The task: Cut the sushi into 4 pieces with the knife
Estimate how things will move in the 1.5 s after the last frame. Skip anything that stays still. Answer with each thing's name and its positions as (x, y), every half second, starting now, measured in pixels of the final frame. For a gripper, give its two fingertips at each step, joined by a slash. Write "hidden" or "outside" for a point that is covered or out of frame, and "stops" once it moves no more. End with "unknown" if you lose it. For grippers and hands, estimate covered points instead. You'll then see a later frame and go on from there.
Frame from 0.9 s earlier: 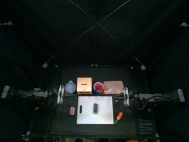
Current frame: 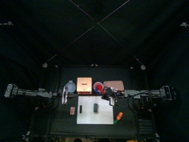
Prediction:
right gripper: (101, 98)/(103, 91) (100, 101)/(101, 92) (100, 99)/(100, 90) (98, 98)/(98, 90)

